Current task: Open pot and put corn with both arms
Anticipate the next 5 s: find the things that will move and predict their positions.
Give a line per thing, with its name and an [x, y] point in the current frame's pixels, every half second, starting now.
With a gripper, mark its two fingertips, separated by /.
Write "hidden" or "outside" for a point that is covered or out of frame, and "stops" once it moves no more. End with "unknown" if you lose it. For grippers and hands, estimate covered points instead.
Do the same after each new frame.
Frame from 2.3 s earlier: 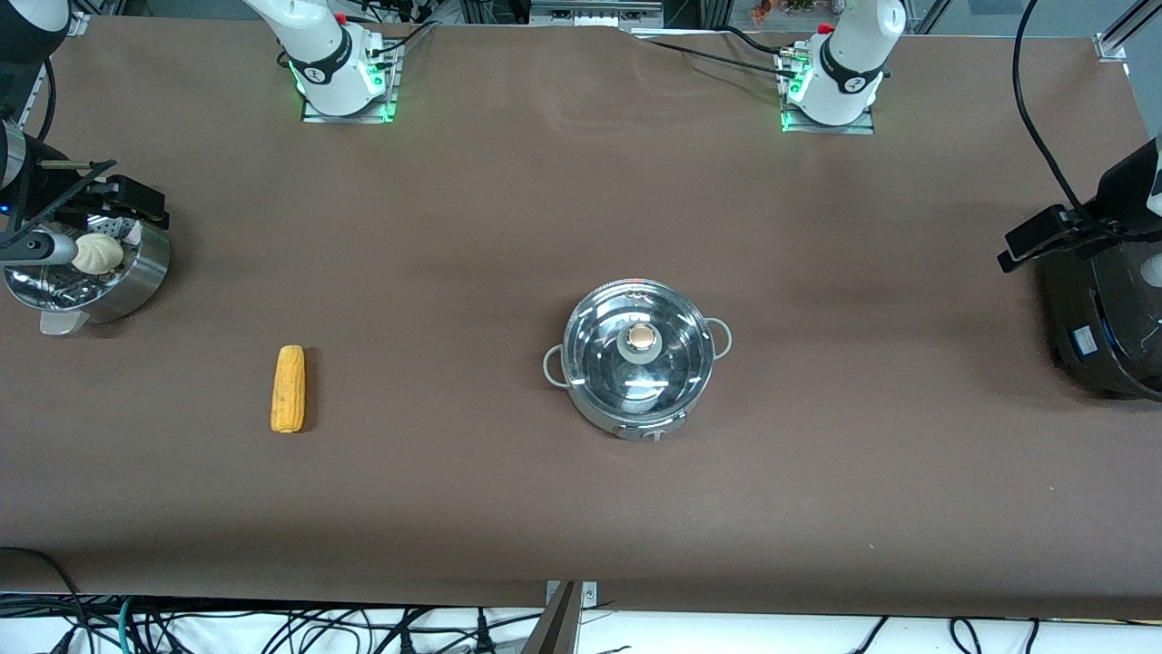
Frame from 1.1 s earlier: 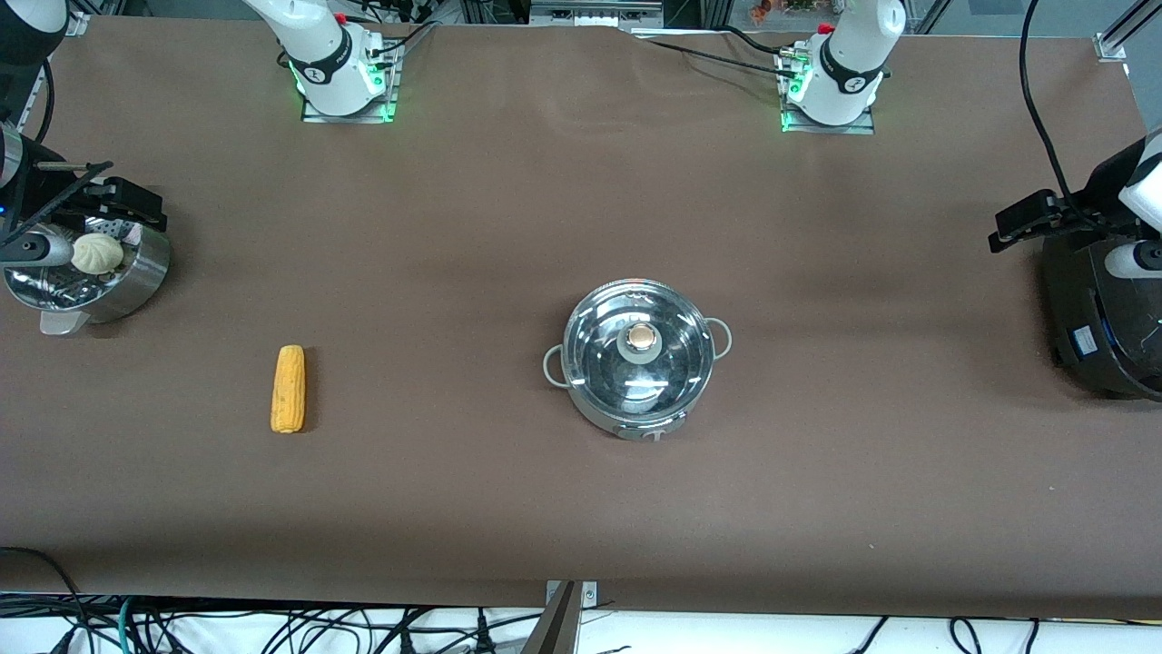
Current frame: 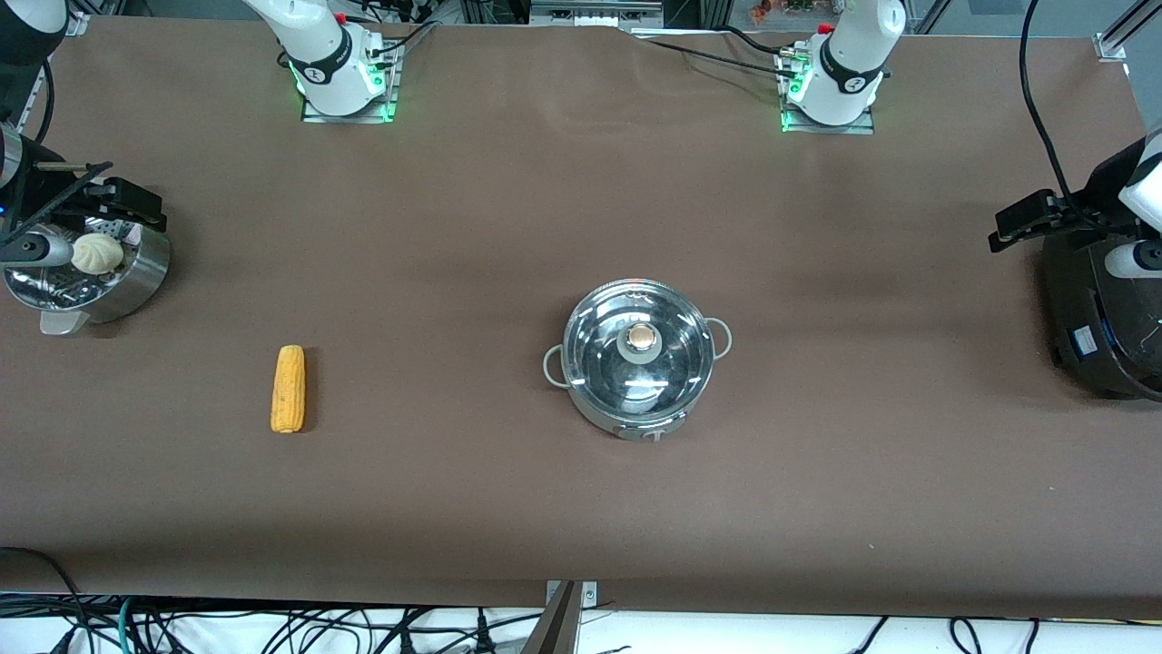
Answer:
yellow corn cob: [289, 389] [289, 389] [289, 389] [289, 389] [289, 389] [289, 389] [289, 389] [292, 389] [294, 388] [279, 384] [255, 379]
robot's left gripper: [994, 243]/[1067, 243] [994, 243]/[1067, 243] [992, 246]/[1065, 245] [976, 264]/[1045, 263] [841, 258]/[908, 254] [698, 295]/[758, 287] [629, 330]/[684, 318] [613, 338]/[665, 326] [618, 342]/[661, 331] stops
robot's right gripper: [85, 226]/[160, 225] [85, 226]/[159, 226] [83, 252]/[158, 251] [127, 307]/[194, 306] [208, 374]/[263, 372] [253, 403]/[302, 401] [268, 406]/[316, 403] [272, 405]/[315, 403] [286, 405]/[309, 404] [274, 404]/[292, 403] [251, 398]/[270, 396]

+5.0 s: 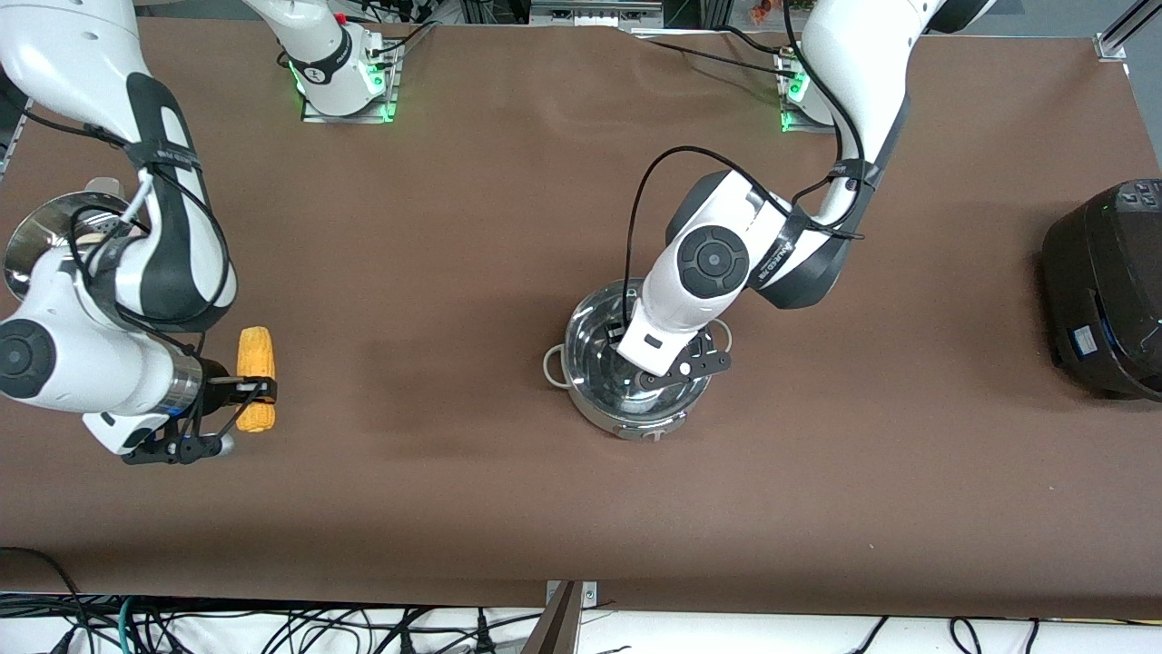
yellow corn cob: [256, 380] [247, 354] [367, 340] [477, 347] [588, 355] [629, 354] [638, 358] [642, 361] [654, 366] [663, 371] [663, 371]
glass pot lid with knob: [639, 347] [710, 342] [838, 343] [853, 336] [867, 328] stops
robot's left gripper: [626, 341]/[654, 334] [701, 335]/[732, 328] [839, 332]/[870, 331] [900, 319]/[927, 322] [873, 317]/[897, 320] [873, 320]/[913, 324] [925, 325]/[979, 326] [1021, 275]/[1092, 271] [1033, 272]/[1109, 269] [1017, 273]/[1093, 271] [1018, 263]/[1095, 261]
robot's right gripper: [251, 398]/[270, 397] [236, 377]/[256, 374] [365, 365]/[385, 363] [510, 372]/[530, 370] [595, 378]/[613, 377] [628, 377]/[646, 376] [634, 377]/[650, 376] [632, 379]/[653, 379] [623, 372]/[671, 368] [509, 364]/[569, 358] [311, 337]/[376, 334]

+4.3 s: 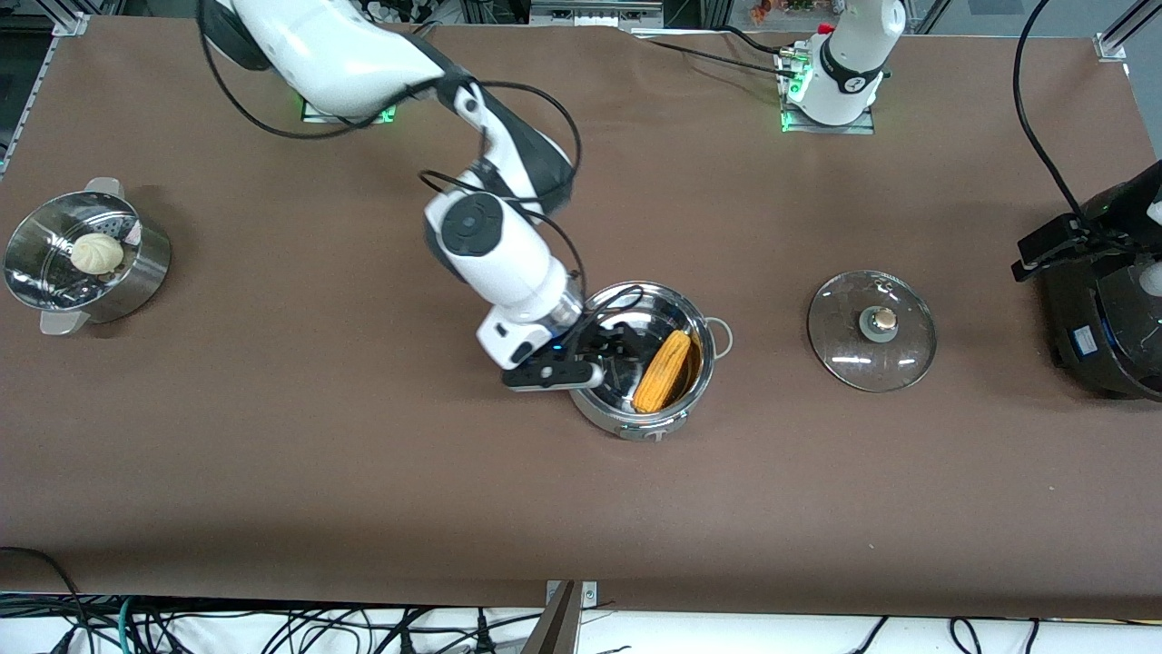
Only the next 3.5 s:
robot's right gripper: [574, 369]/[629, 365] [380, 350]/[444, 344] [192, 335]/[255, 331] [54, 292]/[126, 300] [41, 213]/[115, 226] [97, 182]/[172, 188] [104, 197]/[178, 198] [102, 206]/[175, 207]

